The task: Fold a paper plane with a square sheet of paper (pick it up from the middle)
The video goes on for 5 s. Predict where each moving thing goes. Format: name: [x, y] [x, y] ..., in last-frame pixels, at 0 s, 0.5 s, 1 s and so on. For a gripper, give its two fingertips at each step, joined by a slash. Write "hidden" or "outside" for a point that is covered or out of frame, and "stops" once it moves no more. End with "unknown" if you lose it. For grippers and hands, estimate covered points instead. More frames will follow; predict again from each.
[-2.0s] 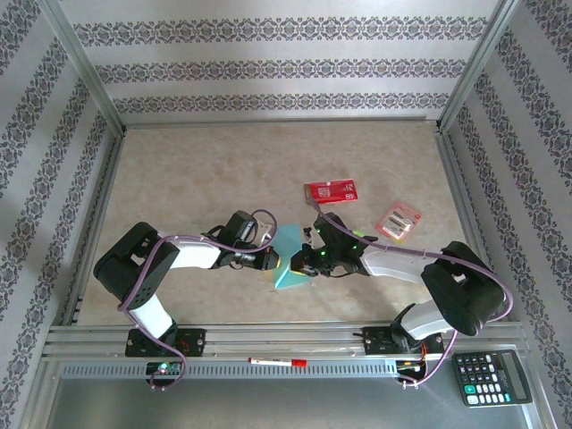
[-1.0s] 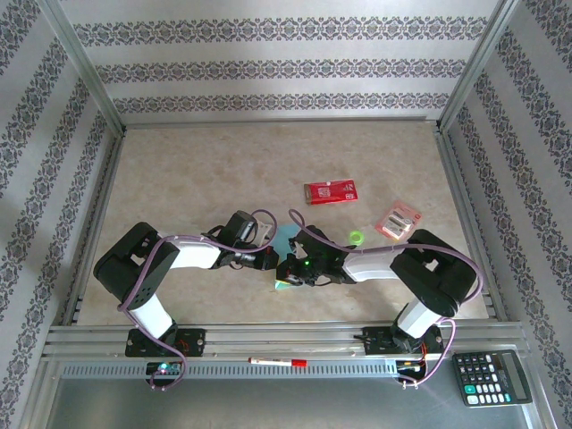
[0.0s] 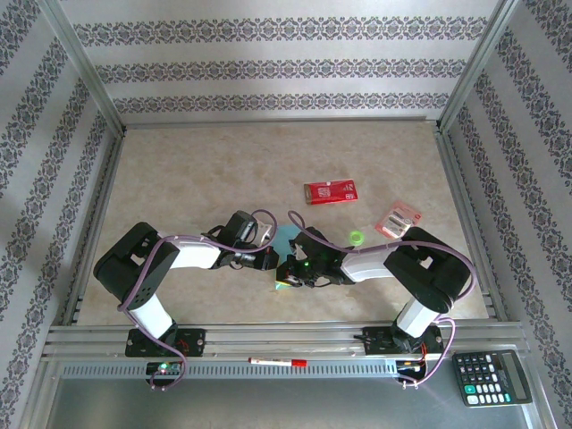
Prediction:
robot's right gripper: [276, 280]/[276, 280] [276, 282]/[276, 282] [275, 285]/[275, 285] [274, 288]/[274, 288] [275, 279]/[275, 279] [273, 278]/[273, 278] [274, 283]/[274, 283] [273, 286]/[273, 286] [284, 265]/[284, 265] [288, 264]/[288, 264] [292, 259]/[292, 259]

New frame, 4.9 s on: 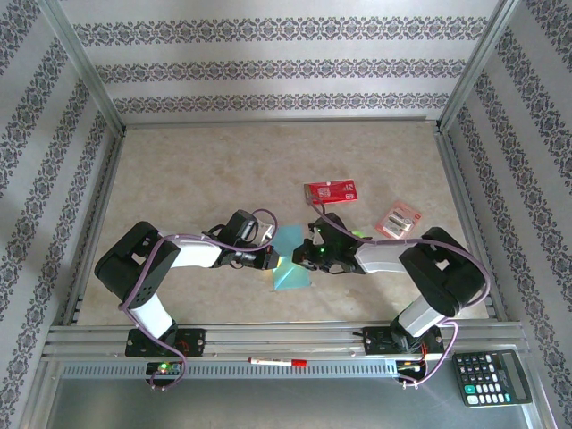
robot's right gripper: [292, 261]/[292, 261] [290, 257]/[290, 257] [297, 257]/[297, 257] [310, 250]/[310, 250] [295, 257]/[295, 257] [284, 268]/[284, 268] [285, 269]/[285, 269] [284, 272]/[284, 272] [288, 260]/[288, 260] [295, 258]/[295, 258] [291, 254]/[291, 254]

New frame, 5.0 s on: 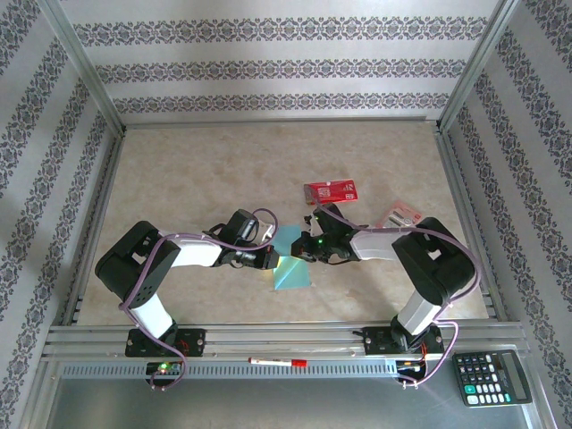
robot's right gripper: [291, 254]/[291, 254] [291, 256]/[291, 256] [293, 256]/[293, 257] [285, 263]/[285, 263] [298, 256]/[298, 256] [292, 260]/[292, 260] [281, 272]/[281, 272] [282, 272]/[282, 272] [290, 260]/[290, 260] stops

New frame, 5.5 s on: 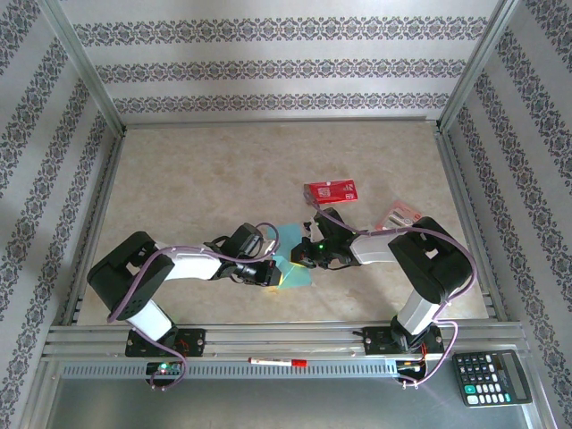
robot's left gripper: [281, 282]/[281, 282] [281, 282]/[281, 282] [281, 282]/[281, 282] [280, 282]/[280, 282] [280, 282]/[280, 282] [279, 280]/[279, 280] [279, 279]/[279, 279] [280, 278]/[283, 278] [294, 269]/[294, 269] [282, 281]/[282, 281] [283, 251]/[283, 251]
robot's right gripper: [291, 260]/[291, 260] [284, 264]/[284, 264] [283, 274]/[283, 274] [283, 275]/[283, 275] [288, 270]/[288, 270] [300, 258]/[300, 258] [303, 250]/[303, 250] [297, 255]/[297, 255] [297, 256]/[297, 256] [297, 255]/[297, 255] [297, 249]/[297, 250]

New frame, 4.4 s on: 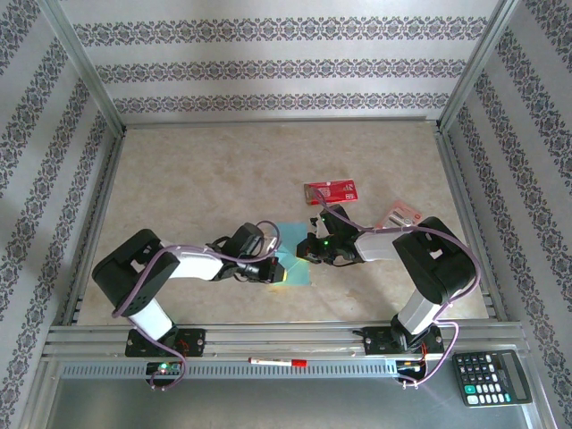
light blue folded paper: [292, 254] [292, 252] [292, 250] [292, 250] [292, 250] [292, 250] [293, 246] [295, 241] [296, 236] [299, 247] [295, 253]
robot's left gripper: [285, 279]/[285, 279] [283, 259]/[283, 259] [283, 255]/[283, 255] [283, 255]/[283, 255] [283, 255]/[283, 255] [283, 255]/[283, 255] [283, 255]/[283, 255] [283, 255]/[283, 255] [280, 252]/[288, 250] [238, 222]/[248, 217] [249, 234]/[254, 230]
robot's right gripper: [297, 255]/[297, 255] [297, 251]/[297, 251] [305, 249]/[310, 250] [310, 280]/[318, 281] [305, 276]/[313, 278] [301, 269]/[308, 272] [304, 267]/[308, 268] [304, 267]/[305, 268] [311, 257]/[311, 257] [302, 256]/[302, 256] [286, 277]/[286, 276]

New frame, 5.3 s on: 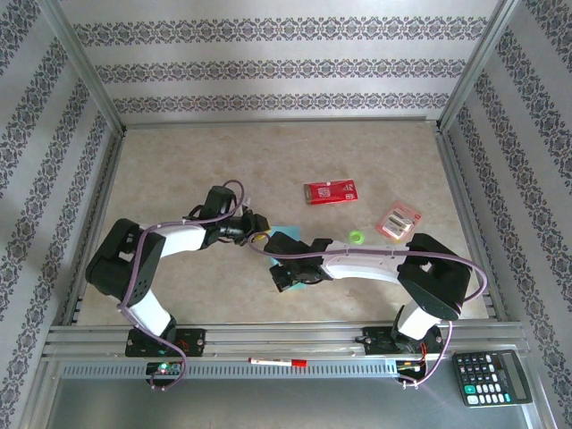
robot's left gripper: [269, 232]/[271, 229] [280, 237]/[283, 235] stops
robot's right gripper: [280, 277]/[280, 277] [277, 278]/[280, 276] [279, 277]/[283, 275] [281, 268]/[282, 268] [285, 261]/[286, 261] [289, 259]/[290, 259] stops

